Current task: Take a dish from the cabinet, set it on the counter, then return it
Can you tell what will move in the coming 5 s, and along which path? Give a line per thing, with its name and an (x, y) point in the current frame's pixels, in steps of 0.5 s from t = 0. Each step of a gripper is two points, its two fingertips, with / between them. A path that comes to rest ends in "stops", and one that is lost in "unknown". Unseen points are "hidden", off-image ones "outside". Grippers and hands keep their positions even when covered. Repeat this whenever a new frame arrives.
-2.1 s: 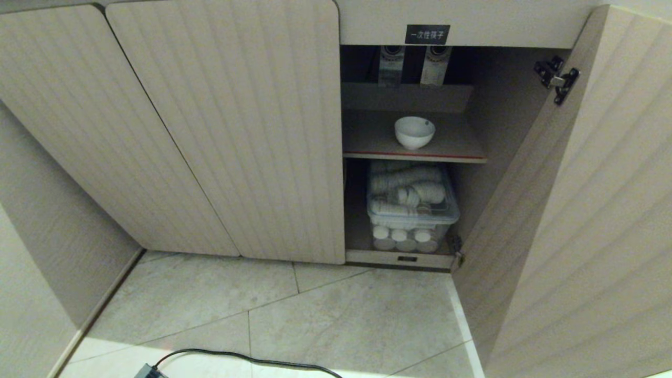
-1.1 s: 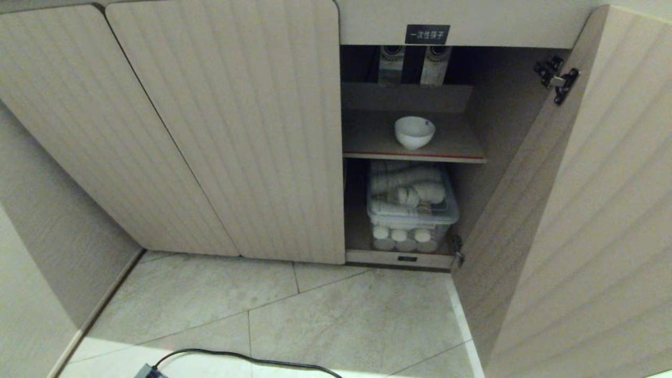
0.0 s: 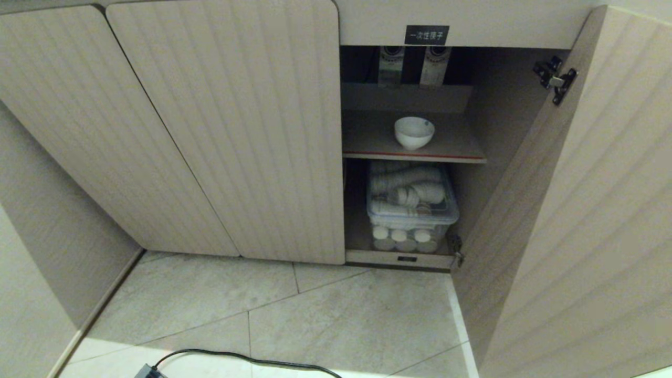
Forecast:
robot's right gripper: outside outside outside outside outside outside outside outside outside (669, 228)/(670, 228) (653, 207)/(655, 207)

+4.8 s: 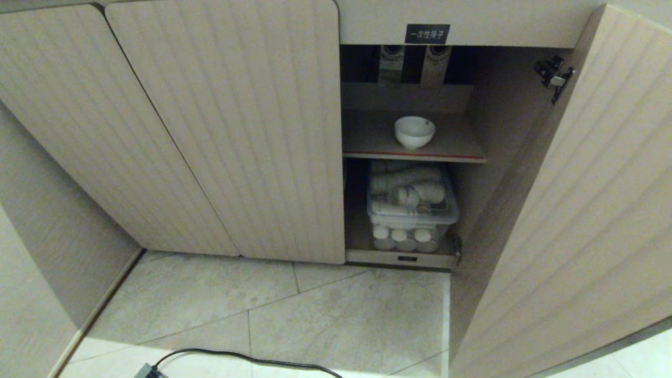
beige ribbed cabinet door: (585, 223) (583, 219) (578, 204) (560, 187) (516, 167) (472, 147) (452, 128) (452, 123) stops
robot's right gripper: (659, 217)/(660, 217) (644, 191)/(646, 191) (619, 174)/(621, 174) (577, 161)/(578, 161) (539, 139)/(541, 139) (516, 117)/(517, 117) (513, 94)/(515, 95) (512, 86)/(514, 86) (526, 113)/(528, 113) (587, 158)/(589, 158) (650, 247)/(653, 247)

